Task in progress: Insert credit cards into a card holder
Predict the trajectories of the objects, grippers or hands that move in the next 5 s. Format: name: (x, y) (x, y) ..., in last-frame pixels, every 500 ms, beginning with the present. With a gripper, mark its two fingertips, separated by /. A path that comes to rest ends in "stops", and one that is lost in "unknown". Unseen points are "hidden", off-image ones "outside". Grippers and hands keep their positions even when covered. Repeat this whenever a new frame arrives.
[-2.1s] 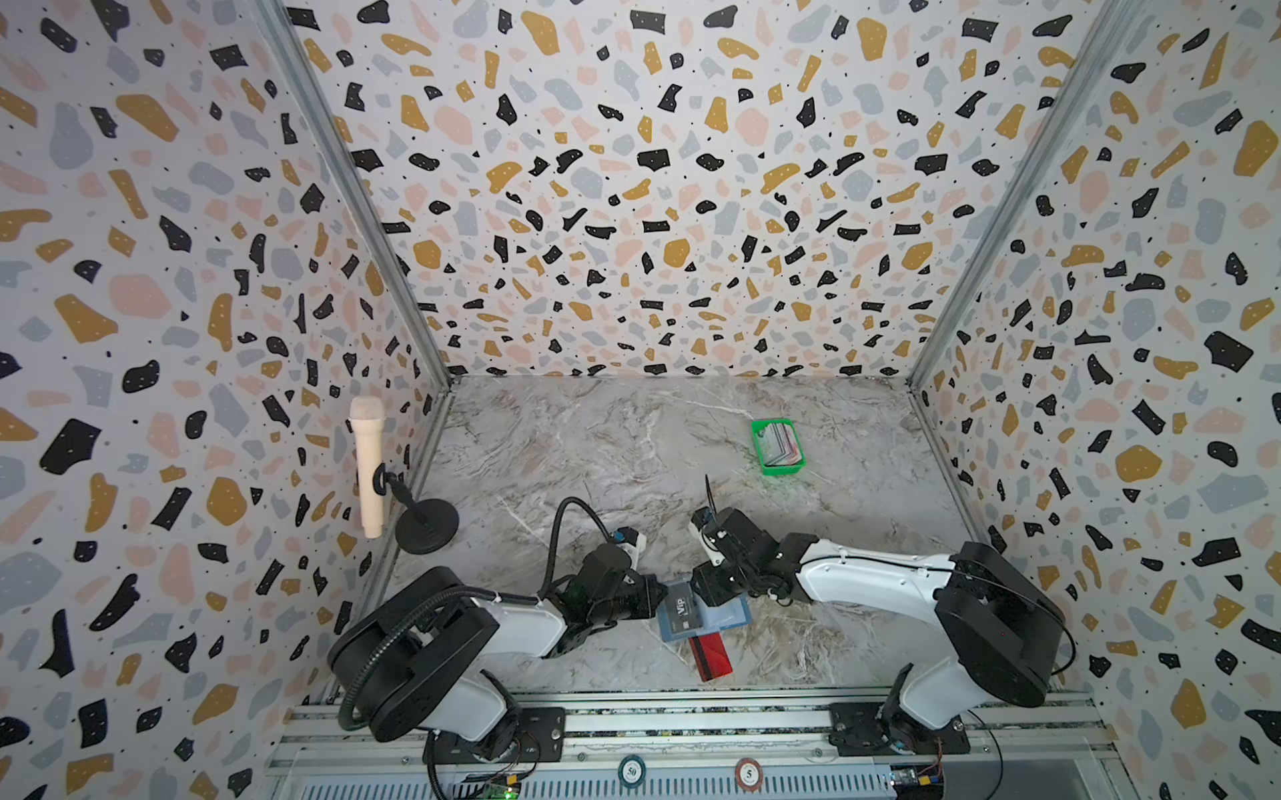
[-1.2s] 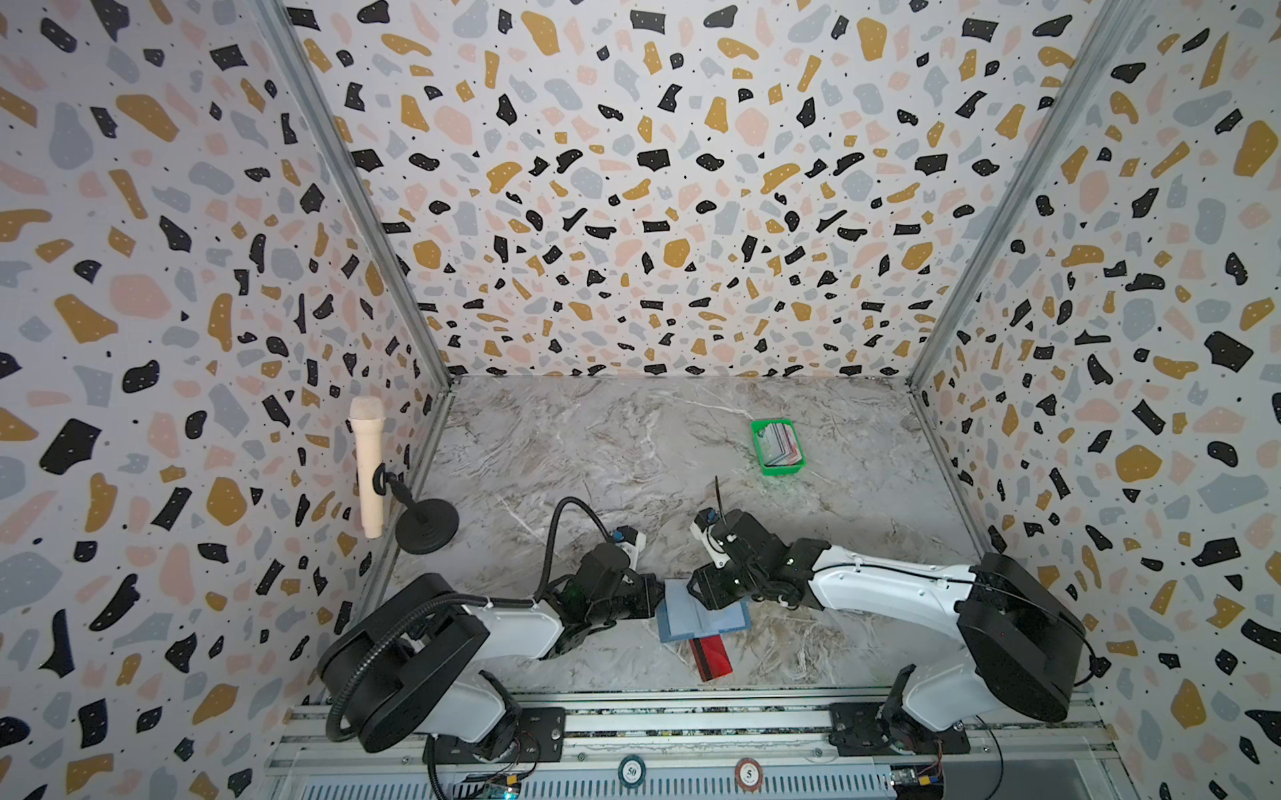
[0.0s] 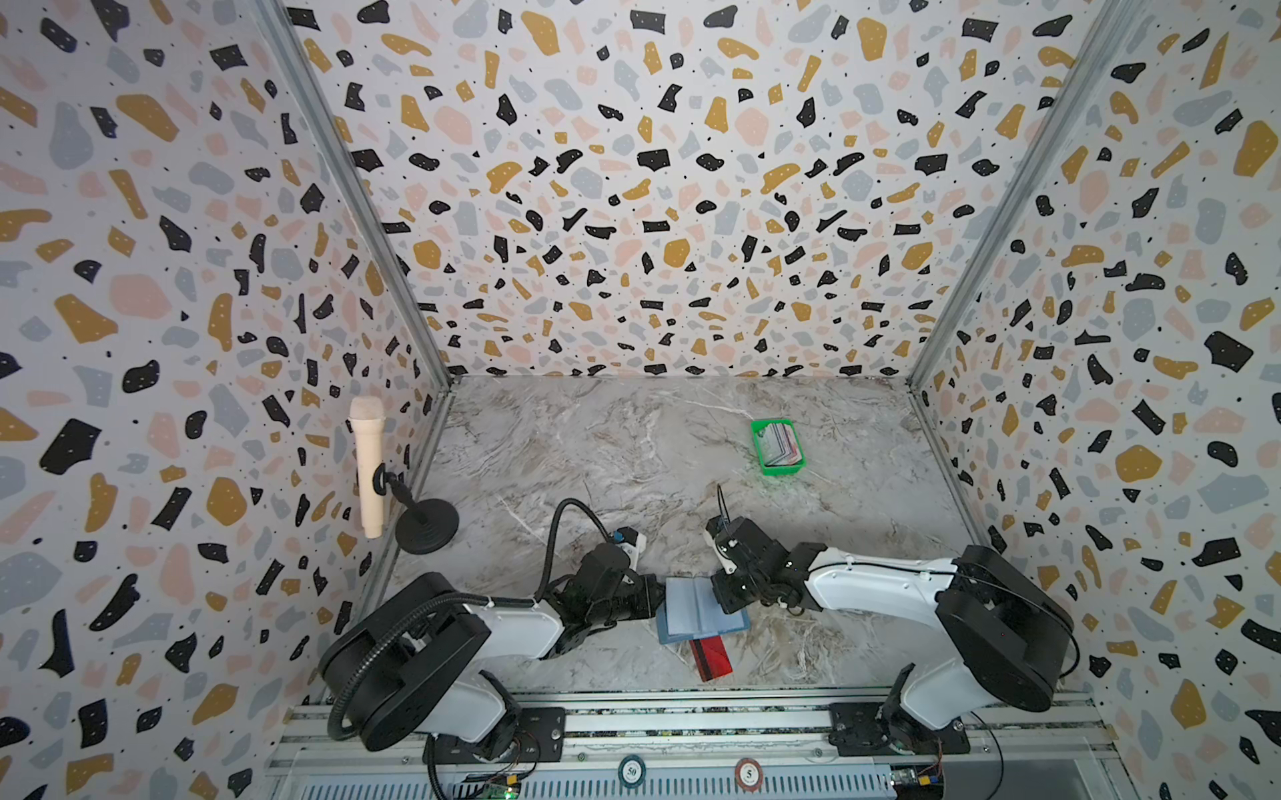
robot's right gripper: (715, 590)/(719, 588) (714, 592)/(715, 591) (700, 595)/(705, 592) (701, 593)/(723, 582) (710, 586)/(711, 585) (717, 576)/(718, 575) (707, 577)/(708, 577) (658, 610)/(675, 598) (697, 588)/(717, 578) (717, 597)/(737, 587) (720, 601)/(741, 590)

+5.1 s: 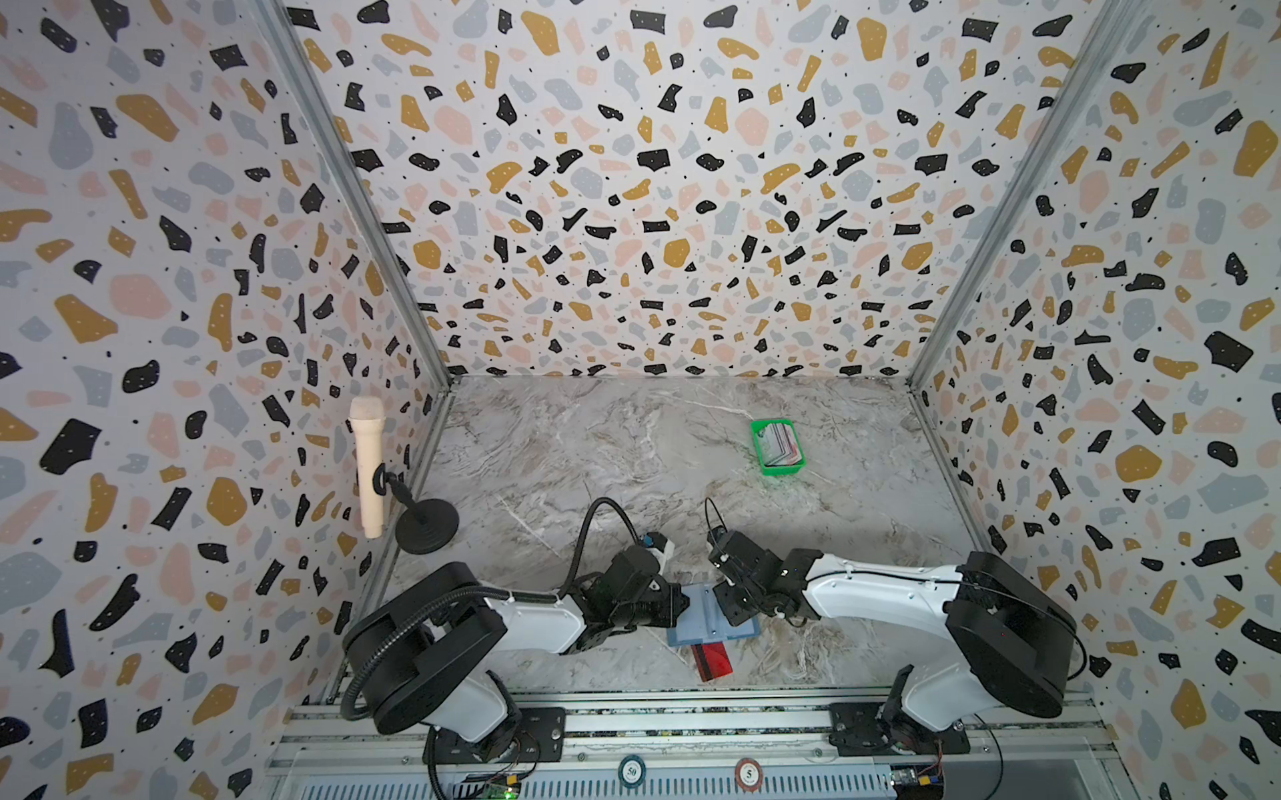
robot's right gripper: (721, 601)/(742, 589) (724, 595)/(724, 595) (714, 599)/(714, 598) (724, 594)/(741, 586) (728, 592)/(728, 592) (716, 600)/(719, 599) (727, 599)/(743, 594) (724, 600)/(742, 595) (704, 606)/(723, 601) stops

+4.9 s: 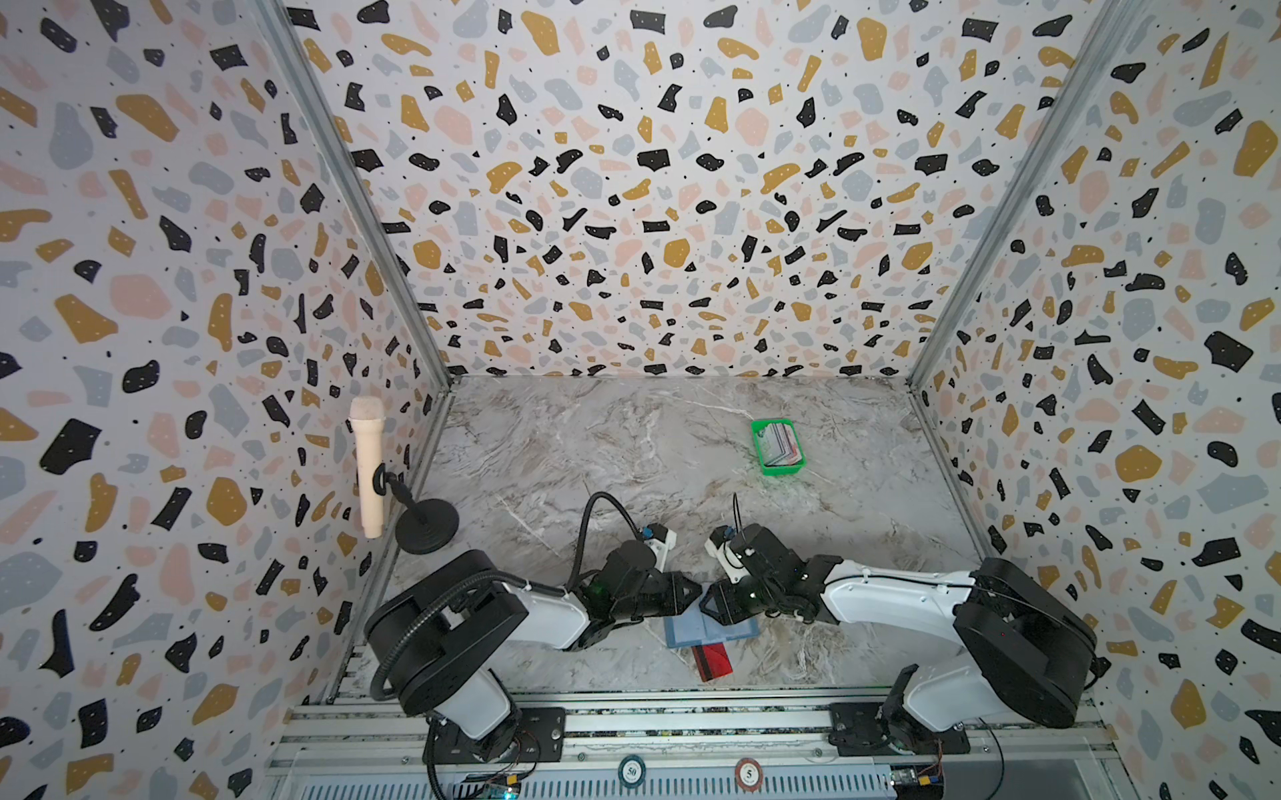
robot's left gripper: (697, 592)/(701, 592) (699, 600)/(701, 600) (700, 600)/(701, 600) (704, 600)/(704, 600) (702, 600)/(702, 600) (689, 590)/(690, 590) (660, 575)/(665, 574) (671, 618)/(672, 618) (663, 609)/(665, 609) (640, 567)/(649, 567) (617, 568)/(628, 567)
robot's right gripper: (700, 609)/(717, 603) (704, 604)/(721, 597) (723, 602)/(741, 596) (705, 605)/(723, 598) (698, 608)/(715, 602) (682, 606)/(699, 598) (654, 628)/(671, 614) (690, 604)/(708, 592) (695, 609)/(714, 595) (690, 599)/(716, 579) (665, 661)/(685, 626)

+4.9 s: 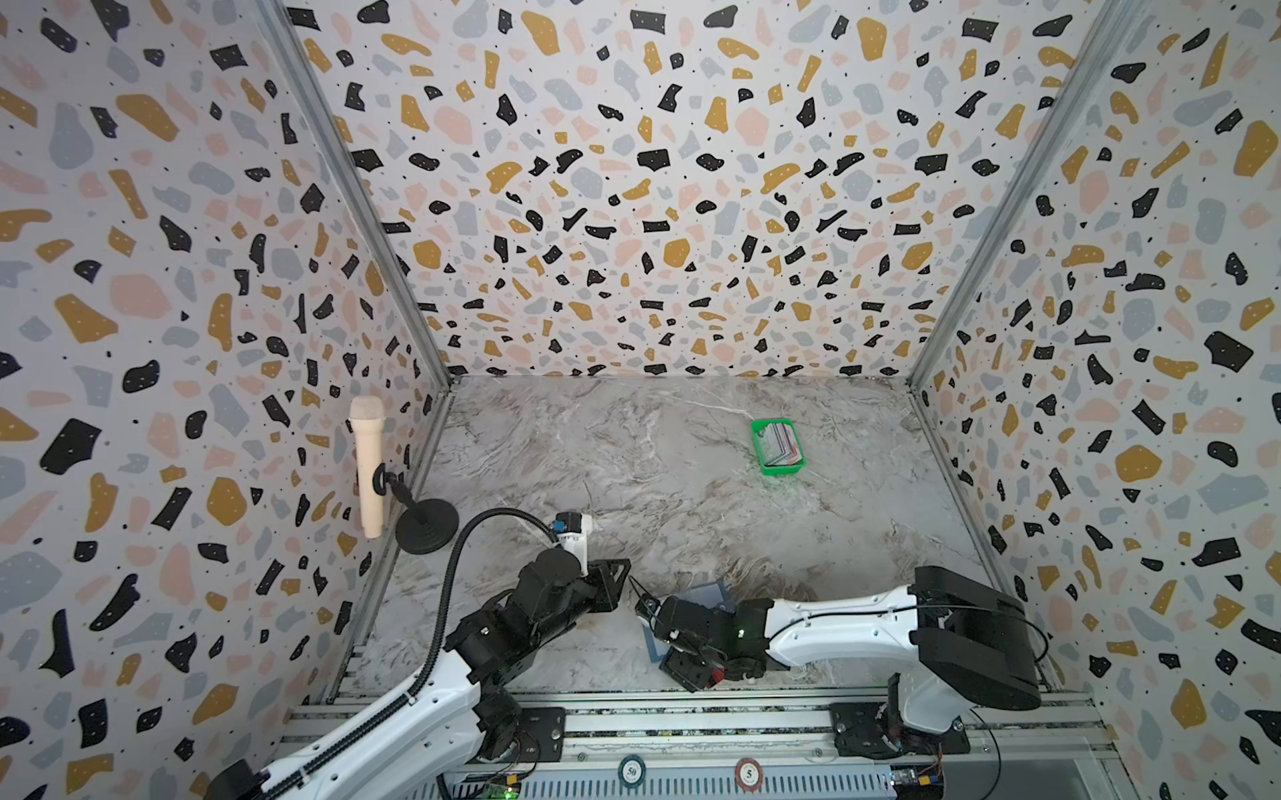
blue card holder: (689, 618) (689, 609) (693, 596) (701, 594) stops
robot's left gripper: (618, 565)/(629, 564) (619, 575)/(631, 574) (630, 586)/(641, 585) (637, 591)/(646, 591) (687, 619)/(687, 619) (706, 636)/(706, 636) (701, 647)/(702, 647) (693, 632)/(693, 633) (706, 624)/(706, 624) (708, 638)/(713, 639) (694, 615)/(712, 621)
robot's right gripper: (668, 664)/(688, 628) (669, 628)/(687, 603) (674, 615)/(698, 586) (706, 619)/(730, 597) (709, 627)/(728, 608) (714, 682)/(733, 657) (714, 700)/(736, 666) (714, 691)/(737, 658) stops

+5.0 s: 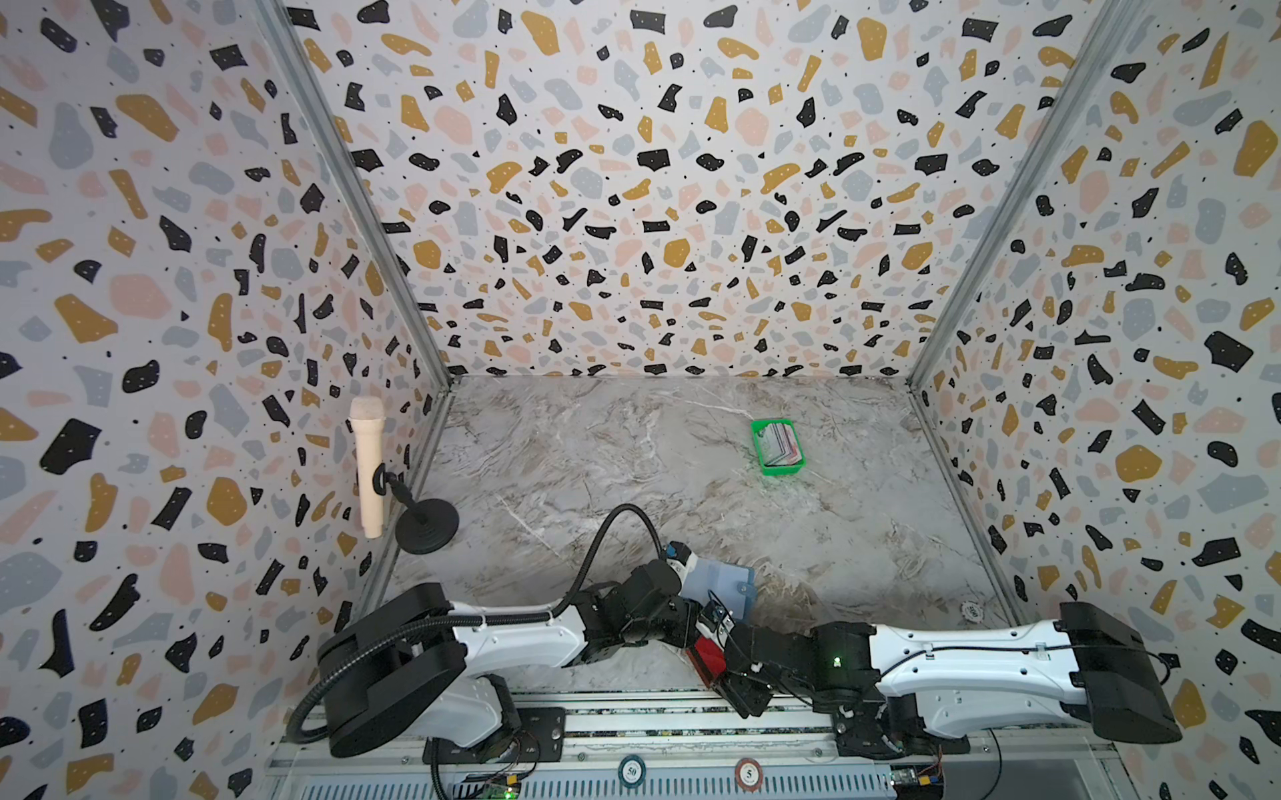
robot's left gripper: (694, 615)/(712, 621) (696, 624)/(713, 629) (700, 639)/(716, 644) (665, 599)/(684, 602) (650, 601)/(669, 604) (632, 598)/(652, 600) (630, 597)/(650, 598) (631, 598)/(651, 600) (632, 597)/(651, 599) (635, 602)/(654, 604) (643, 611)/(662, 614)
robot's right gripper: (714, 685)/(737, 652) (717, 685)/(740, 652) (716, 691)/(739, 658) (696, 706)/(732, 660) (694, 692)/(726, 658) (698, 692)/(729, 662) stops

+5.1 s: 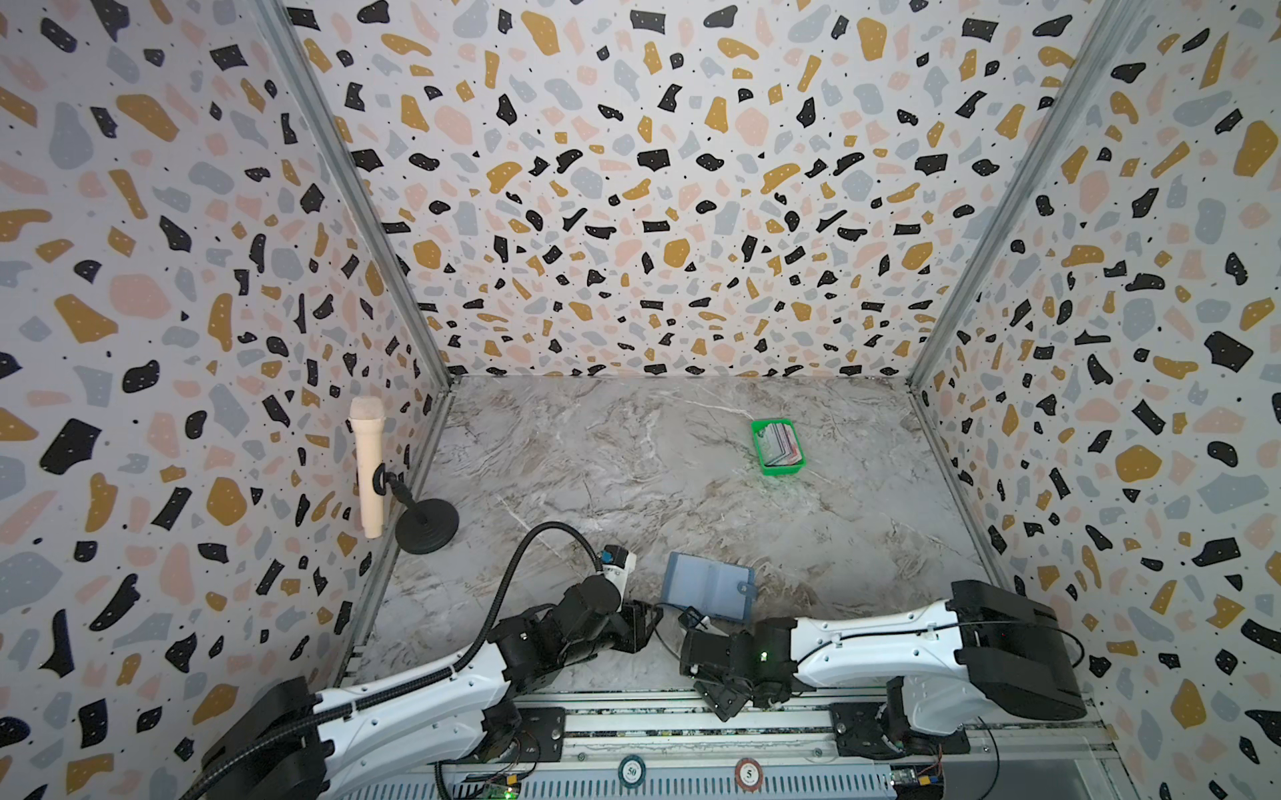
robot's left gripper: (642, 609)/(661, 612) (637, 604)/(657, 607) (640, 605)/(658, 608) (673, 636)/(687, 641) (691, 637)/(698, 640) (707, 628)/(707, 628) (709, 629)/(710, 629) (705, 629)/(706, 630) (696, 603)/(702, 605) (643, 550)/(680, 558) (625, 552)/(671, 562)
robot's right gripper: (708, 694)/(738, 661) (705, 693)/(725, 666) (712, 692)/(729, 669) (725, 691)/(743, 666) (731, 691)/(751, 667) (741, 690)/(760, 665) (744, 686)/(762, 660) (747, 678)/(763, 650) (713, 611)/(746, 586) (737, 475)/(776, 473) (767, 428)/(809, 433)

